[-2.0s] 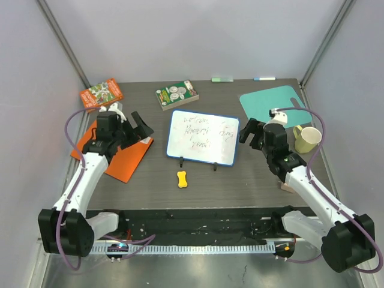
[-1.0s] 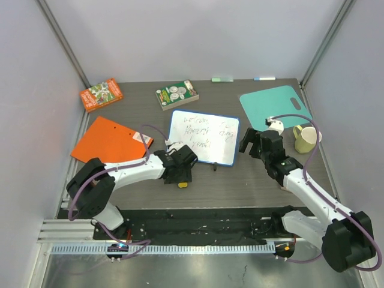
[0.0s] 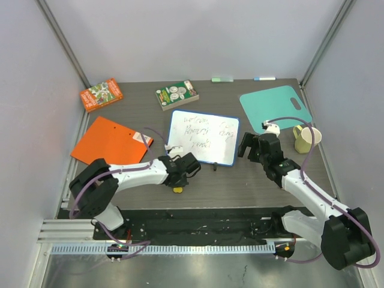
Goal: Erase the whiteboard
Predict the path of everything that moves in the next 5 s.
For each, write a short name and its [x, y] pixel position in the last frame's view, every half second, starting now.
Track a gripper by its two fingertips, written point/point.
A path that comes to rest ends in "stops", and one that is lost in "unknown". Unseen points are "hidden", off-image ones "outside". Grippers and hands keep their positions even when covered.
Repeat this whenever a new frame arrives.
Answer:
yellow bone-shaped eraser: [178, 185] hidden hidden hidden [179, 130] hidden hidden [229, 148] [188, 143] hidden hidden
robot's left gripper: [179, 183]/[180, 183] [170, 161]/[172, 161] [168, 143]/[169, 143] [173, 123]/[174, 123] [181, 126]/[182, 126] [186, 121]/[187, 121] [191, 124]/[192, 124] [227, 150]/[228, 150] [186, 139]/[188, 139] [195, 141]/[196, 141] [216, 153]/[217, 153]
robot's right gripper: [239, 148]/[258, 152] [228, 149]/[246, 151] [242, 130]/[255, 134] [236, 119]/[245, 121] [234, 119]/[238, 121] [233, 120]/[234, 120] [234, 123]/[235, 123] [235, 124]/[235, 124] stops

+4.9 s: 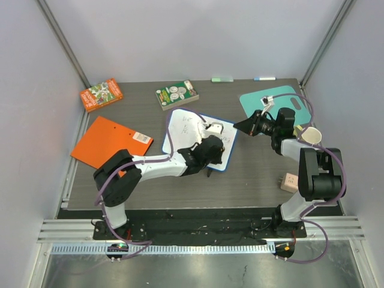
robot's left gripper: [218, 153]/[219, 153] [185, 144]/[186, 144] [200, 148]/[201, 148] [214, 153]/[215, 154] [195, 132]/[196, 132] [181, 123]/[182, 123] [179, 128]/[180, 128] [179, 128]/[180, 128] [175, 129]/[176, 129] [175, 128]/[176, 128] [185, 119]/[186, 119]
robot's right gripper: [235, 125]/[235, 125] [232, 127]/[233, 127] [235, 126]/[235, 126] [235, 126]/[235, 126] [231, 126]/[231, 126] [231, 127]/[231, 127] [228, 129]/[231, 128] [227, 129]/[227, 129] [226, 125]/[226, 125] [230, 127]/[230, 126] [230, 130]/[230, 130]

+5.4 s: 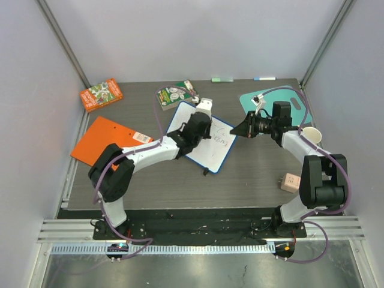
yellow bone-shaped eraser: hidden hidden [199, 125] [185, 114] [195, 116] [218, 123] [227, 124] [212, 115] [215, 124] [224, 141] [221, 153]
robot's left gripper: [208, 126]/[209, 126] [225, 136]/[226, 136] [195, 124]/[197, 124] [185, 111]/[186, 111] [191, 120]/[192, 120] [218, 120]/[220, 121] [231, 128]/[232, 129] [205, 110]/[206, 110] [211, 118]/[212, 119] [226, 139]/[227, 139] [222, 154]/[223, 154]

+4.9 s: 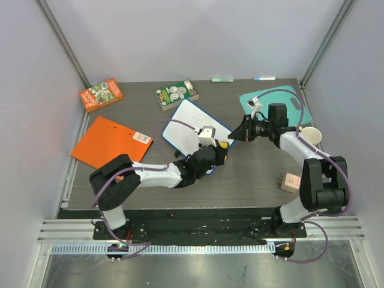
blue-framed whiteboard: [199, 136] [196, 136] [195, 134] [196, 130] [196, 128] [197, 130] [202, 132] [205, 135] [207, 132] [210, 130] [212, 130]
yellow bone-shaped eraser: [223, 150] [209, 161] [198, 156] [193, 142] [195, 128] hidden [159, 158] [159, 160] [156, 157] stops
robot's left gripper: [225, 151]/[226, 151] [206, 162]/[207, 162] [194, 158]/[195, 158] [194, 145]/[195, 145] [187, 114]/[189, 113] [161, 124]/[162, 124] [158, 158]/[159, 158] [159, 159]/[160, 159] [153, 153]/[169, 149] [150, 154]/[169, 151] [152, 157]/[170, 154]
robot's right gripper: [229, 136]/[229, 136] [226, 136]/[226, 135] [225, 135]/[225, 135] [226, 133]/[227, 133] [225, 134]/[225, 133] [224, 122]/[225, 122] [228, 124]/[229, 124] [232, 129]/[233, 128] [232, 133]/[233, 133] [237, 125]/[238, 124] [238, 134]/[239, 134]

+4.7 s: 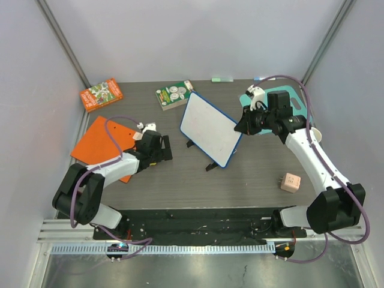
blue-framed whiteboard: [211, 130] [212, 131] [217, 135] [217, 135] [217, 135] [217, 135] [218, 135] [218, 135] [219, 138] stops
yellow bone-shaped eraser: [153, 157] [154, 157] [156, 157] [156, 157] [154, 156] [150, 156] [149, 157] [148, 158] [149, 158] [151, 159] [161, 162]
robot's left gripper: [151, 157]/[170, 154] [153, 156]/[172, 153] [154, 157]/[173, 153] [156, 157]/[174, 153] [153, 156]/[172, 152] [147, 155]/[166, 150] [146, 157]/[165, 152] [146, 157]/[165, 153] [146, 158]/[165, 154] [148, 159]/[167, 154] [160, 163]/[177, 155]
robot's right gripper: [237, 128]/[238, 128] [237, 136]/[239, 136] [243, 142]/[253, 140] [250, 132]/[262, 131] [209, 146]/[209, 146] [198, 163]/[198, 163] [196, 165]/[196, 165] [206, 169]/[207, 169] [225, 175]/[225, 175] [229, 172]/[230, 172] [190, 177]/[190, 177]

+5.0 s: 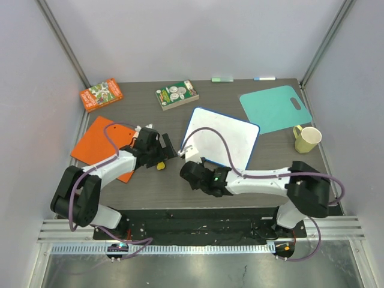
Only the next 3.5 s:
yellow bone-shaped eraser: [160, 162] [166, 167] [170, 165] [167, 164] [168, 168] [173, 169] stops
robot's left gripper: [160, 162]/[177, 155] [166, 167]/[180, 155] [170, 164]/[183, 152] [166, 161]/[179, 150] [168, 168]/[181, 156] [167, 177]/[180, 166] [146, 171]/[164, 164] [138, 154]/[158, 148]
robot's right gripper: [193, 176]/[193, 176] [172, 169]/[172, 169] [171, 172]/[171, 172] [179, 175]/[179, 175] [169, 177]/[169, 177] [178, 173]/[179, 173] [176, 172]/[194, 166] [240, 136]/[262, 141]

